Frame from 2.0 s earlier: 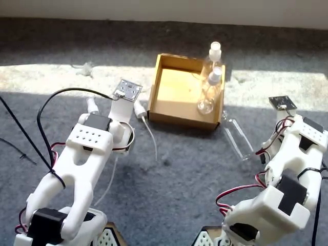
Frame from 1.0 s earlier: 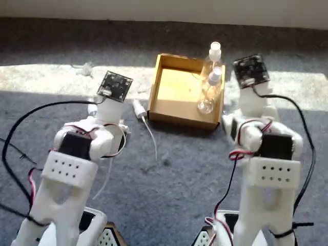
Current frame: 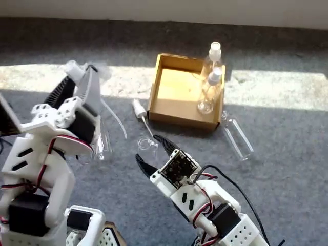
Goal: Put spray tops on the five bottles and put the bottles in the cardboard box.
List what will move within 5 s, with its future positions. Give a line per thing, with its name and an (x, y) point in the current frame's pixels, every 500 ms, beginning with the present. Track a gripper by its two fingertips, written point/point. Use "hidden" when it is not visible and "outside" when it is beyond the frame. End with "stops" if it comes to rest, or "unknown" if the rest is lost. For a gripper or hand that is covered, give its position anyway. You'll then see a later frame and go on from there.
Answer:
clear plastic bottle: (153, 155) (154, 156) (154, 156) (156, 155) (162, 155) (163, 156) (162, 153) stops
white spray top with tube: (91, 92) (119, 95) (133, 105) (147, 116) (156, 130) (157, 136) (155, 135) (152, 134) (155, 134) stops
left gripper: (72, 73)/(92, 65) (100, 73)/(121, 68) (120, 88)/(140, 85) (138, 103)/(156, 102) (149, 116)/(167, 119) (149, 124)/(167, 128) (146, 112)/(168, 119) (140, 118)/(161, 124) (134, 104)/(156, 111) (123, 107)/(146, 113) (133, 111)/(156, 118)
right gripper: (137, 155)/(154, 136) (139, 156)/(156, 138) (139, 156)/(157, 138) (141, 155)/(159, 138) (149, 155)/(168, 139) (151, 156)/(172, 140) (149, 154)/(168, 136) (147, 153)/(166, 134) (147, 150)/(165, 133) stops

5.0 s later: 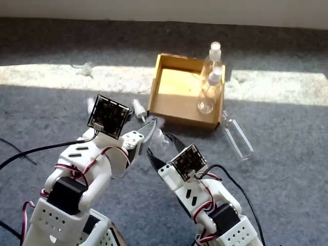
clear plastic bottle: (161, 152) (161, 152) (186, 131) (173, 112) (153, 108) (148, 110) (146, 114) (150, 107) (157, 76) (169, 63) (180, 72)
white spray top with tube: (156, 135) (155, 135) (183, 114) (179, 88) (158, 81) (151, 83) (149, 89) (154, 83) (162, 55) (174, 43) (184, 51)
left gripper: (133, 111)/(156, 118) (116, 89)/(141, 94) (115, 120)/(138, 126) (114, 126)/(141, 133) (110, 126)/(143, 135) (107, 124)/(142, 136) (107, 125)/(145, 139) (110, 126)/(147, 140) (110, 127)/(147, 139) (112, 127)/(144, 137) (108, 124)/(140, 133)
right gripper: (148, 149)/(165, 133) (147, 149)/(165, 133) (171, 125)/(194, 113) (163, 99)/(188, 92) (142, 95)/(166, 87) (136, 99)/(159, 91) (132, 106)/(157, 97) (136, 98)/(161, 89) (146, 69)/(170, 62) (159, 56)/(182, 51) (168, 66)/(192, 61)

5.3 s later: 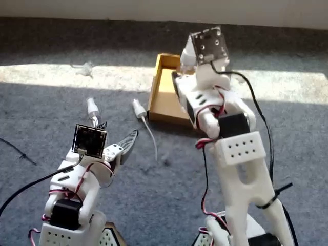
clear plastic bottle: (187, 78) (201, 93) (209, 101) (208, 101) (208, 100) (214, 100) (215, 103) stops
white spray top with tube: (190, 55) (206, 71) (215, 80) (214, 82) (214, 80) (222, 79) (223, 83) (222, 85) stops
right gripper: (174, 72)/(199, 67) (189, 81)/(214, 78) (198, 86)/(223, 84) (198, 88)/(222, 86) (197, 86)/(222, 84) (204, 85)/(229, 84) (206, 88)/(230, 87) (206, 91)/(230, 90) stops

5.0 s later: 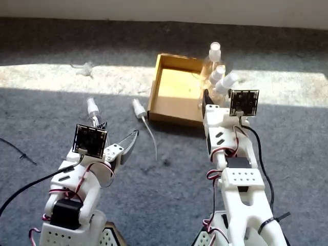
white spray top with tube: (223, 86) (222, 90) (221, 92) (221, 93) (220, 93) (217, 93) stops
right gripper: (206, 89)/(230, 90) (204, 94)/(228, 94) (203, 96)/(227, 96) (204, 97)/(226, 97) (204, 95)/(227, 95) (204, 92)/(228, 93) (205, 86)/(231, 88) (207, 80)/(233, 82) (211, 84)/(239, 84) (215, 93)/(244, 91) (219, 111)/(247, 111)

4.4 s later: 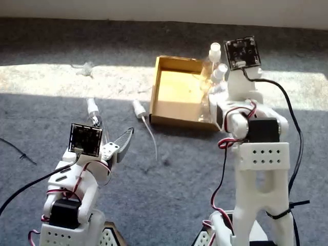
left gripper: (100, 121)/(133, 128) (100, 121)/(133, 128) (100, 121)/(133, 128) (101, 122)/(133, 128) (101, 122)/(133, 128) (102, 122)/(134, 129) (102, 122)/(134, 129) (102, 122)/(134, 129) (102, 122)/(134, 129) (102, 122)/(134, 129) (94, 121)/(126, 126)
right gripper: (214, 89)/(244, 87) (218, 108)/(247, 107) (223, 126)/(249, 127) (237, 141)/(262, 145) (257, 155)/(281, 161) (277, 168)/(301, 177) (277, 161)/(301, 169) (273, 148)/(297, 155) (265, 145)/(288, 151) (254, 147)/(277, 152) (262, 139)/(285, 144)

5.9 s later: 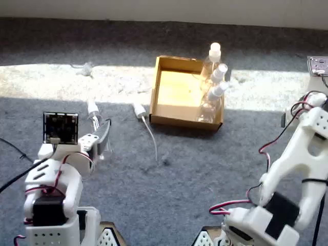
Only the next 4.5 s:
clear plastic bottle: hidden hidden hidden hidden hidden hidden hidden hidden (206, 159) (174, 160)
white spray top with tube: (145, 122) (145, 122) (145, 122) (144, 123) (144, 123) (140, 124) (122, 123) (105, 123) (97, 126) (94, 135)
left gripper: (75, 119)/(110, 119) (88, 110)/(121, 110) (101, 102)/(132, 101) (111, 102)/(136, 102) (121, 106)/(138, 105) (125, 108)/(137, 107) (111, 106)/(123, 106) (96, 105)/(109, 105) (92, 98)/(107, 99) (92, 99)/(108, 100)
right gripper: (285, 119)/(309, 125) (252, 135)/(275, 136) (219, 151)/(242, 147) (212, 155)/(235, 150) (212, 156)/(235, 151) (212, 156)/(234, 152) (212, 156)/(235, 152) (212, 156)/(235, 152) (189, 152)/(211, 145) (158, 154)/(178, 142)

